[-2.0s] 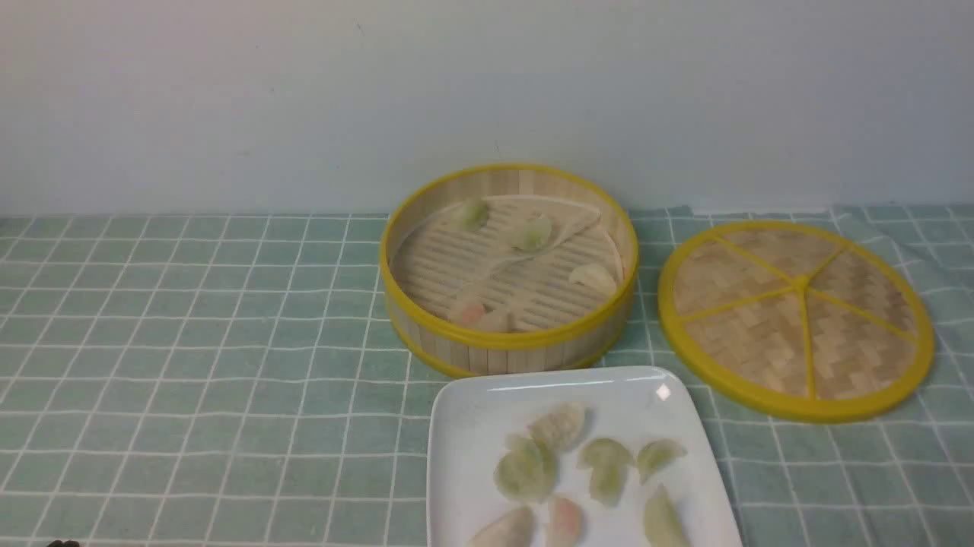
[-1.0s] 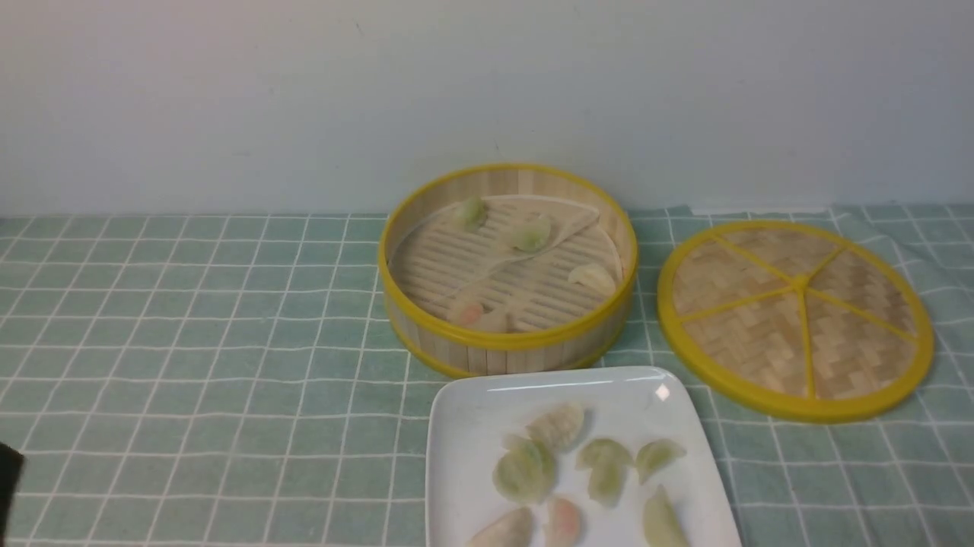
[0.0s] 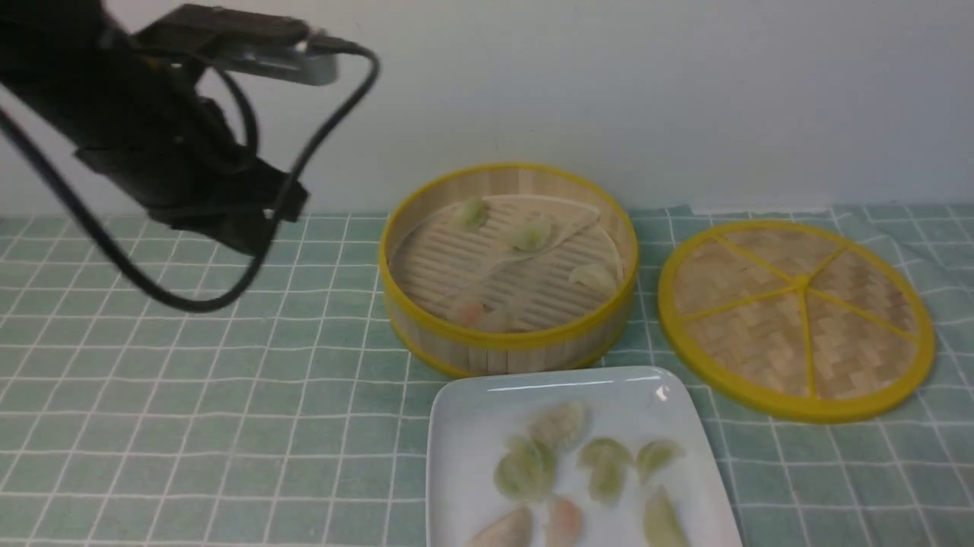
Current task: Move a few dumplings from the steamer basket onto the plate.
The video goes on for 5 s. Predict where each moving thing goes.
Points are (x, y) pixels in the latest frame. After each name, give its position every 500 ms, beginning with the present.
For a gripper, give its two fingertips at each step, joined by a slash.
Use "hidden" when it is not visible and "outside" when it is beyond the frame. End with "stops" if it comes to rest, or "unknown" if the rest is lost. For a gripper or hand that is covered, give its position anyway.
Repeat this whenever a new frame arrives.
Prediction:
green dumpling: (531, 234) (531, 234) (531, 234) (531, 234) hidden hidden hidden (490, 416) (489, 422) stops
robot's left gripper: (257, 244)/(257, 244) (436, 145)/(436, 145) (474, 157)/(507, 172) (516, 204)/(555, 222) (520, 222)/(554, 247) (519, 242)/(531, 251) (500, 168)/(516, 178) (487, 395)/(501, 406) (486, 394)/(525, 430) (506, 220)/(507, 220) (468, 283)/(499, 305)

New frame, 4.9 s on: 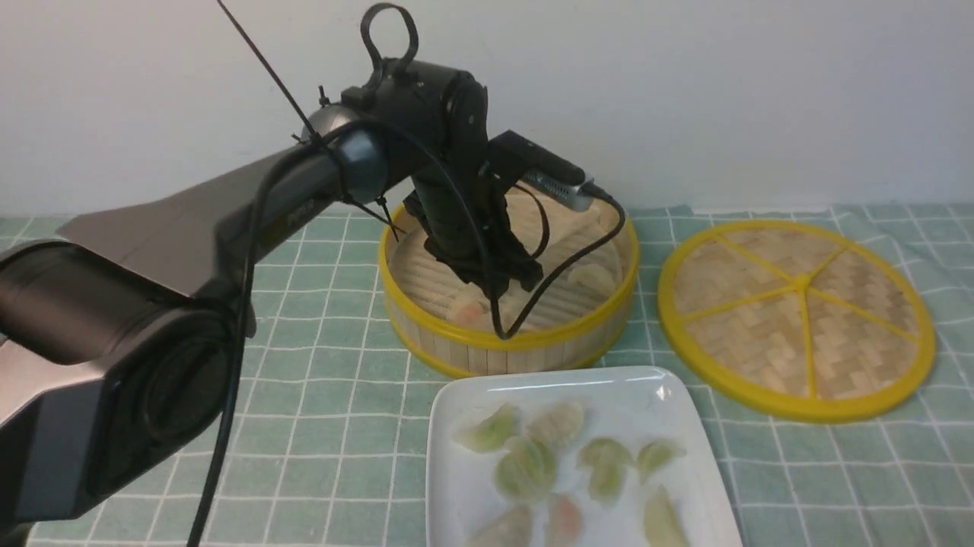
pink and white dumpling: (481, 318) (481, 318) (481, 318) (479, 302) (501, 236) (523, 340) (545, 444) (554, 486) stops
robot's left gripper: (477, 275)/(498, 289) (454, 302)/(493, 329) (460, 292)/(501, 318) (477, 292)/(490, 300) (502, 225)/(520, 232) (566, 449)/(583, 465) (584, 372)/(621, 401) (478, 251)/(478, 251) (186, 266)/(186, 266) (50, 288)/(50, 288) (41, 327)/(41, 327)

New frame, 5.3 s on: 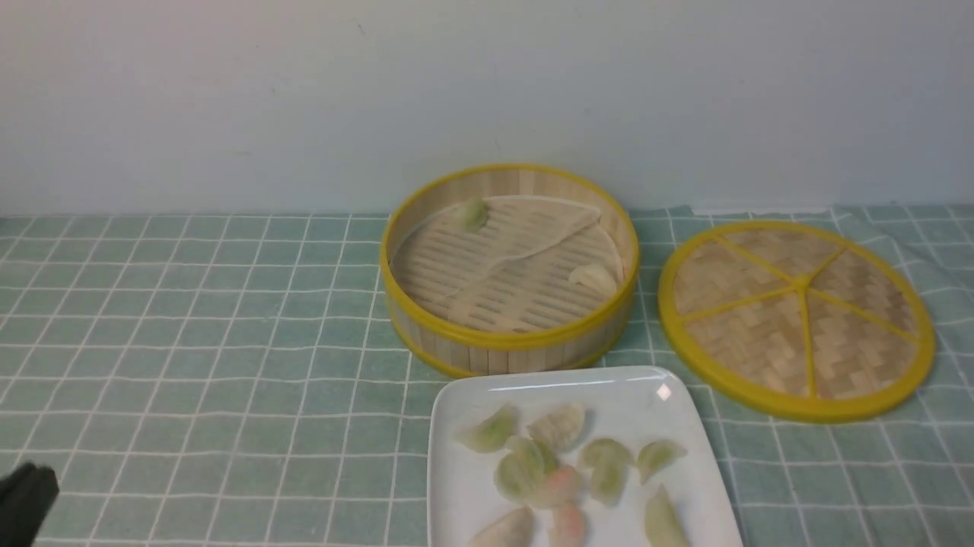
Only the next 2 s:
robot's left gripper: (42, 481)/(42, 481) outside stops

